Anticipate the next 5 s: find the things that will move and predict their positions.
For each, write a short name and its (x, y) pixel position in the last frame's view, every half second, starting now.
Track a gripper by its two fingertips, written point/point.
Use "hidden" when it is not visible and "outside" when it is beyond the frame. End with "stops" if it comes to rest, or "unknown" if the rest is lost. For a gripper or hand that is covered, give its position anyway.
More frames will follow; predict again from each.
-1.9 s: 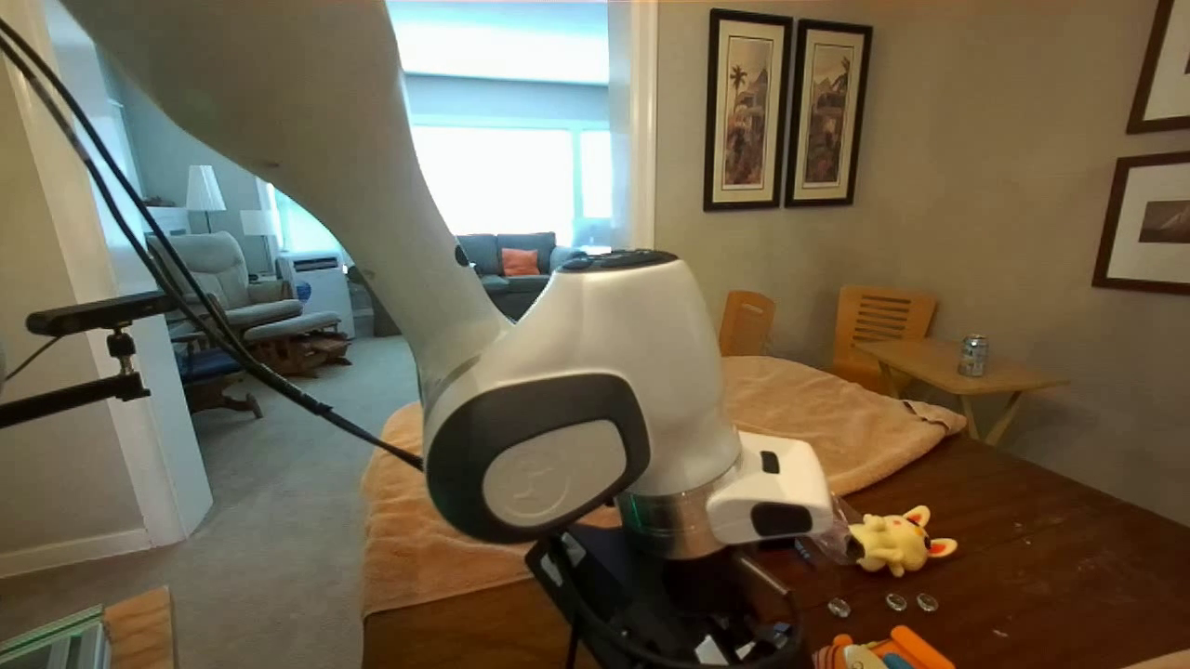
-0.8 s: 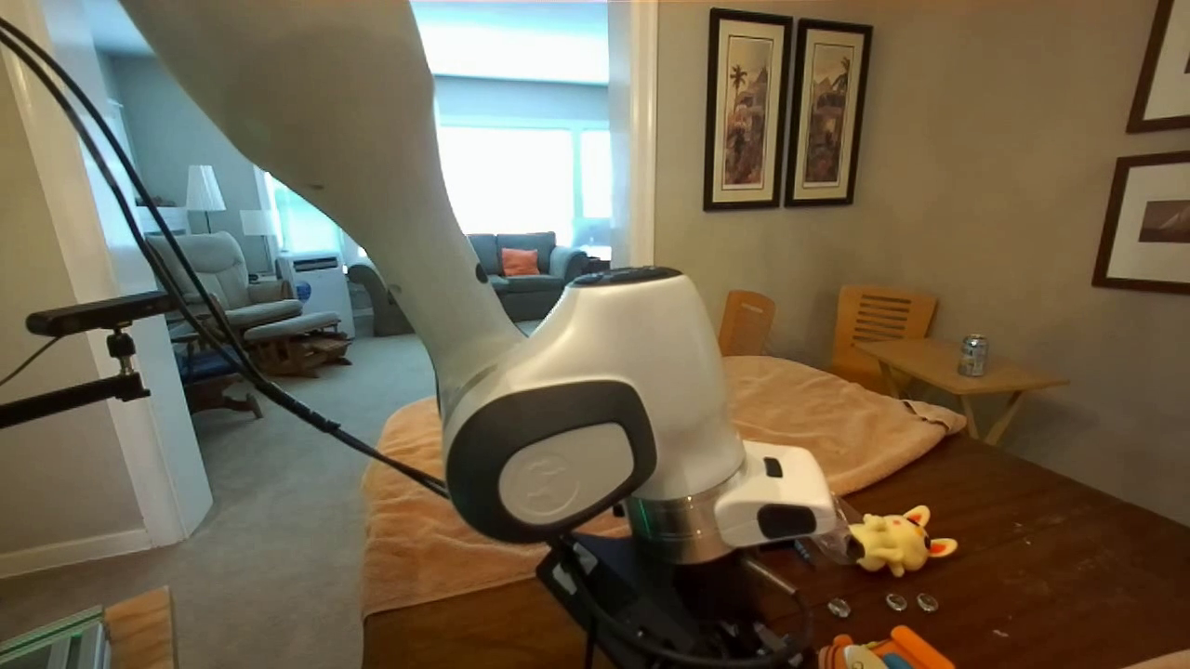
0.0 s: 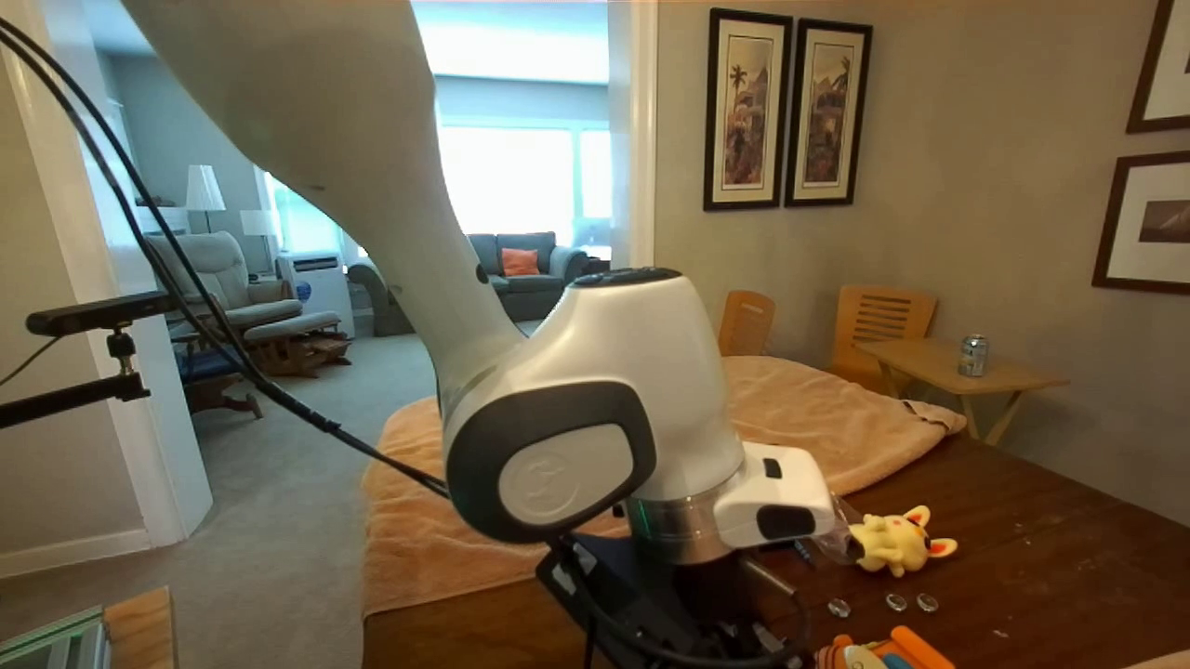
gripper: outside outside (699, 649)/(688, 640) outside outside outside outside outside/(697, 667) outside/(684, 663) outside outside

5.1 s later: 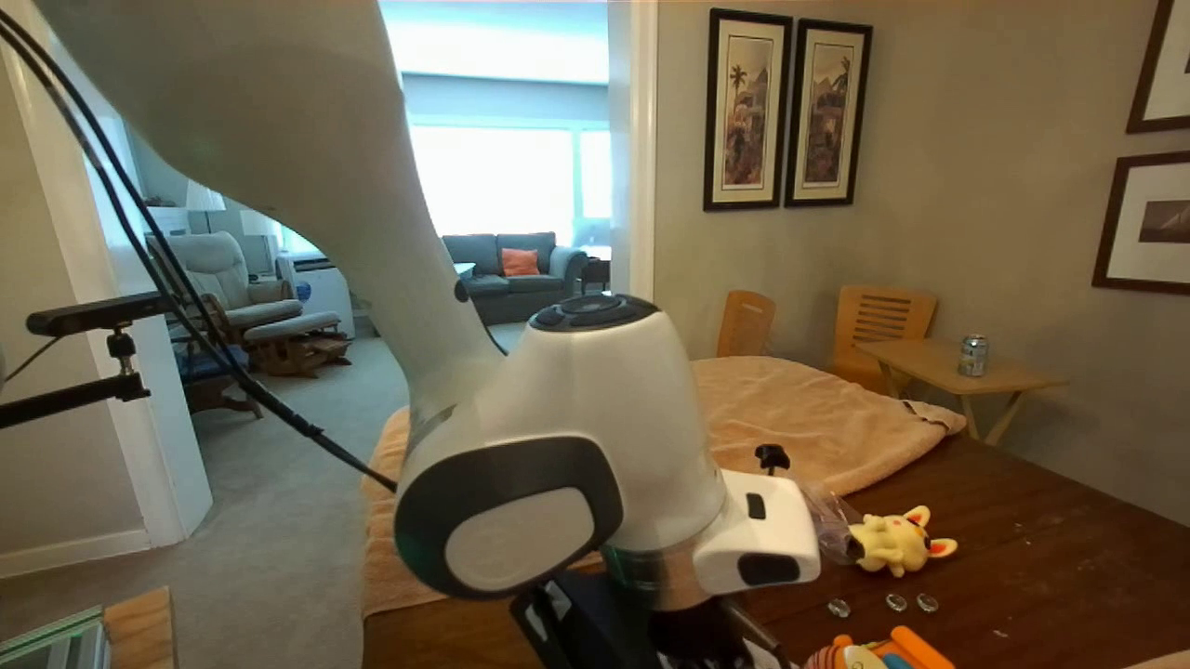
yellow plastic cup: hidden hidden hidden hidden hidden hidden hidden (723, 663) (721, 659) (714, 650) (680, 621)
white mesh bag: hidden hidden hidden hidden hidden hidden hidden (684, 660) (680, 658) (677, 654) (654, 642)
gripper: outside outside outside outside outside outside/(702, 664) outside/(686, 643) (713, 655)/(684, 638) (708, 646)/(683, 633) (698, 636)/(693, 633) (643, 600)/(639, 599)

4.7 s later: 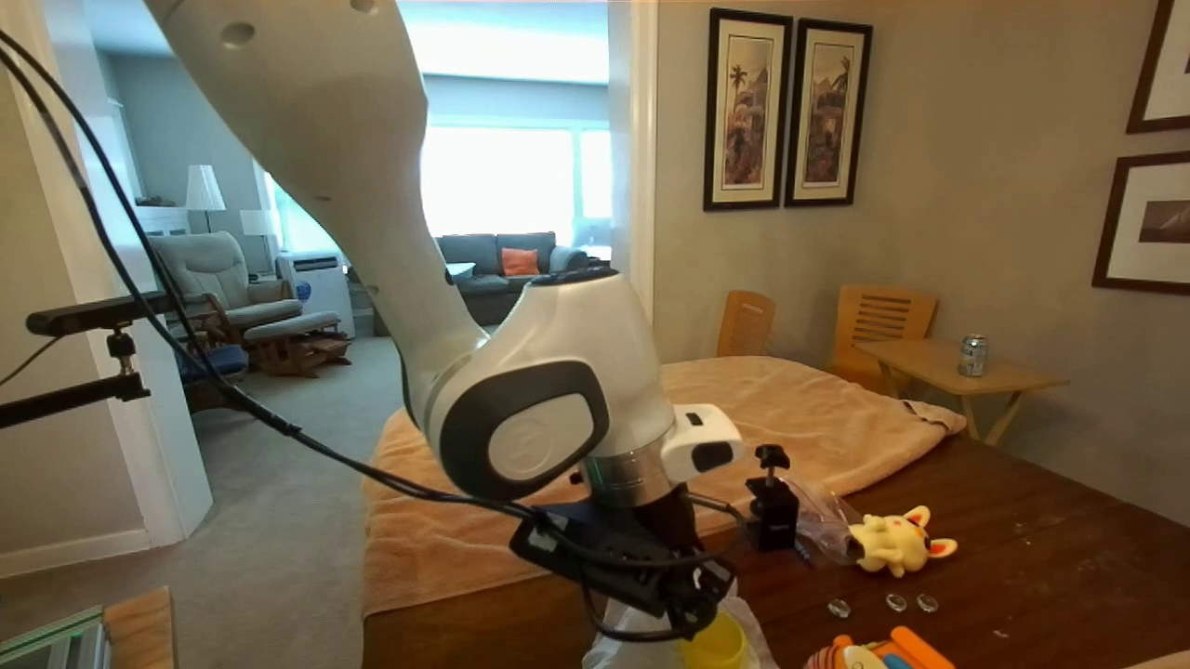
yellow plastic cup: (712, 647) (664, 608) (615, 572) (562, 558) (556, 572) (594, 612) (624, 626) (598, 581) (555, 518) stops
white mesh bag: (677, 652) (643, 636) (614, 621) (613, 615) (628, 621) (668, 634) (703, 643) stops
gripper: (690, 629)/(685, 627) (616, 591)/(611, 590) (600, 561)/(595, 561) (524, 554)/(519, 555) (532, 557)/(527, 557) (567, 608)/(563, 608) (621, 636)/(616, 636) (573, 567)/(568, 567) (537, 507)/(533, 507) (550, 507)/(519, 506) (550, 507)/(519, 507)

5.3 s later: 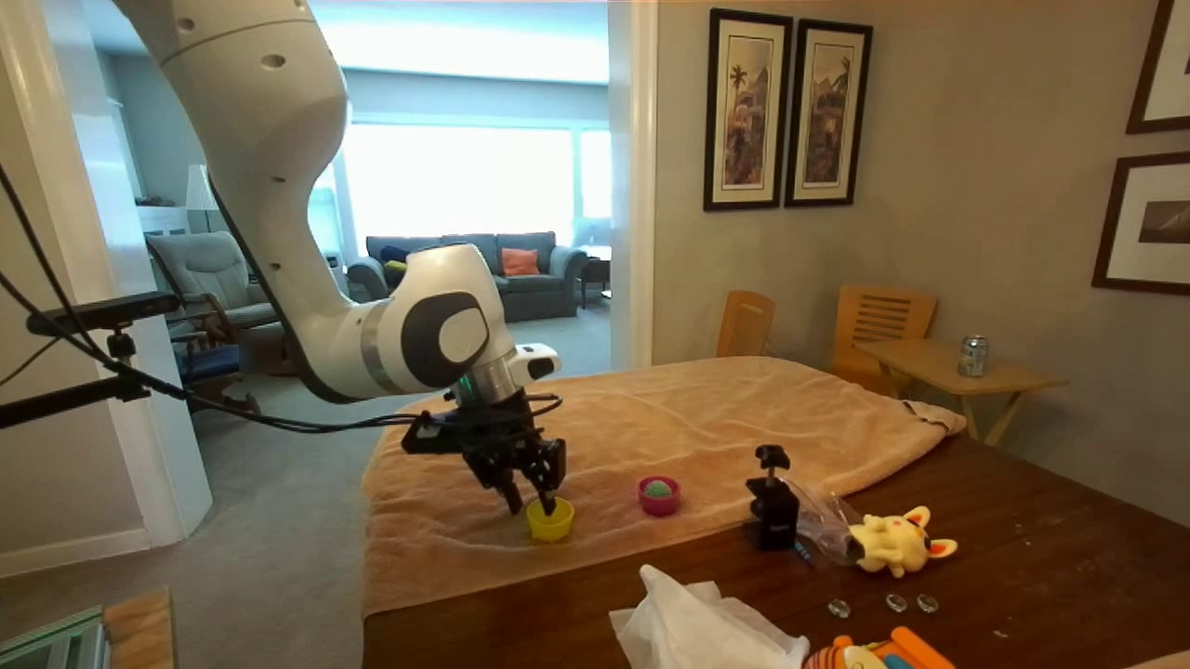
gripper: (550, 507)/(519, 507) (555, 488)/(508, 487) (570, 454)/(520, 447) (582, 507)/(534, 488) (588, 513)/(542, 493) (576, 512)/(533, 490) (572, 511)/(531, 488) (565, 489)/(525, 470) (555, 503)/(514, 482) (577, 519)/(532, 496) (564, 496)/(518, 479)

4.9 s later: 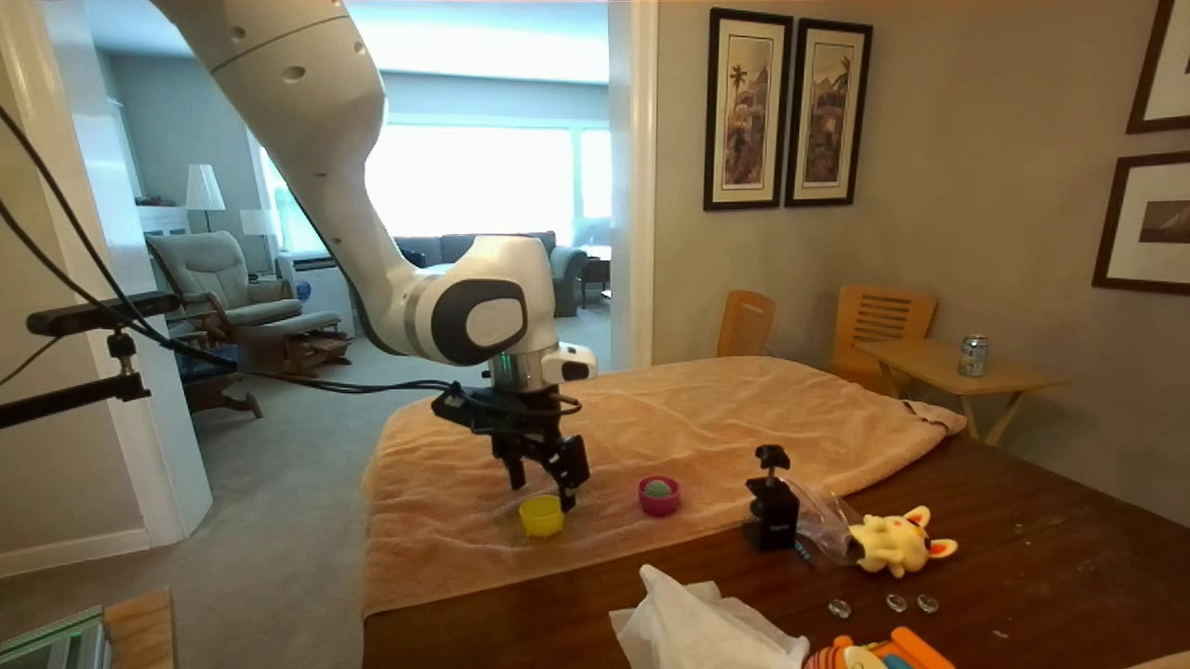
yellow plastic cup: (541, 515) (536, 510) (531, 505) (525, 501) (517, 499) (508, 499) (500, 498) stops
gripper: (568, 506)/(522, 487) (559, 490)/(513, 474) (555, 489)/(509, 473) (543, 475)/(497, 461) (523, 470)/(478, 457) (513, 471)/(467, 457) (506, 473)/(460, 459) (500, 476)/(454, 462) (499, 471)/(454, 458) (499, 458)/(454, 447) (508, 463)/(460, 454)

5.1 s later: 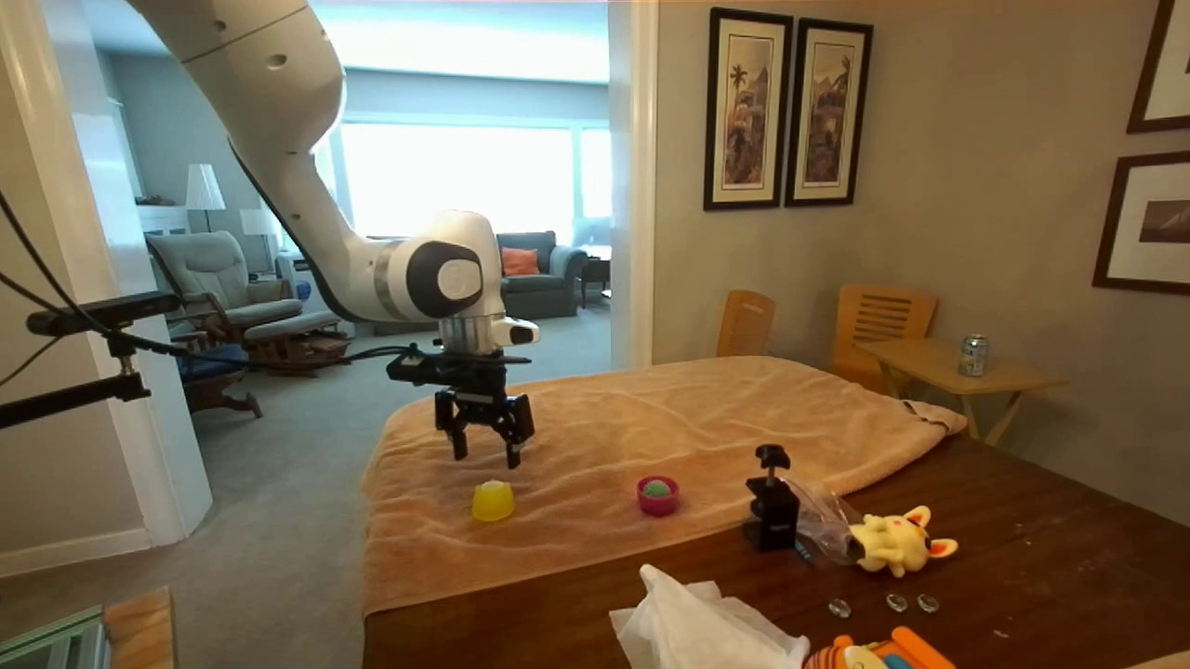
yellow plastic cup: (493, 502) (493, 502) (494, 500) (495, 498) (506, 504) (542, 531) (548, 550) (552, 569) (545, 577) (541, 595) (544, 605)
gripper: (513, 464)/(465, 457) (528, 480)/(481, 471) (519, 495)/(474, 483) (510, 504)/(481, 495) (524, 492)/(497, 481) (567, 532)/(544, 507) (565, 585)/(548, 549) (576, 589)/(561, 552) (554, 582)/(546, 544) (552, 617)/(547, 573) (554, 625)/(547, 581)

